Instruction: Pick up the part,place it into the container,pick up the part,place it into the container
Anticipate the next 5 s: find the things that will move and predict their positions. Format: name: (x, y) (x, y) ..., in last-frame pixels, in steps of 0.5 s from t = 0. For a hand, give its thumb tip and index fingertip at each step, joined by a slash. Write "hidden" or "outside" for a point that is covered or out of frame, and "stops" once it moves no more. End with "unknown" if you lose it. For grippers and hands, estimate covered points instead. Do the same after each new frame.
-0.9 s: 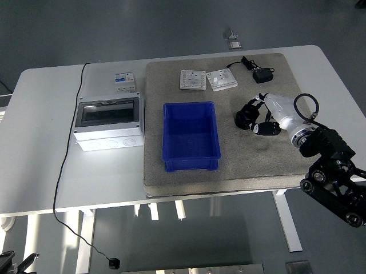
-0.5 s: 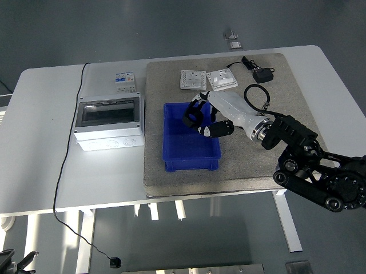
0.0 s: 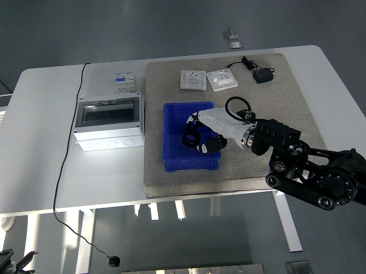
small black hex nut: (191, 138) (192, 134) (195, 131) (193, 148) (191, 150) stops
large black hex nut: (245, 119) (245, 119) (245, 119) (245, 119) (245, 119) (245, 119) (244, 120) (248, 106) (214, 91) (190, 124) (189, 135)
right robot hand: (196, 147)/(187, 126) (196, 144)/(188, 123) (200, 141)/(191, 119) (205, 134)/(197, 110) (237, 110)/(240, 85) (235, 122)/(244, 94) (234, 133)/(240, 107) (242, 118)/(245, 94) (213, 104)/(210, 77) (189, 136)/(183, 111) (188, 146)/(182, 123)

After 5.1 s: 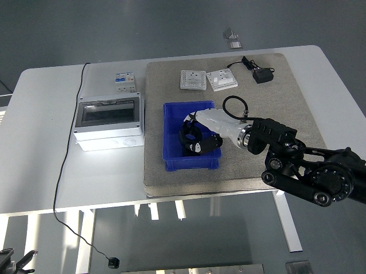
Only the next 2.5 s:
right robot hand: (188, 146)/(183, 124) (186, 138)/(183, 114) (225, 88)/(229, 71) (303, 97)/(296, 96) (337, 87)/(319, 112) (347, 85)/(323, 116)

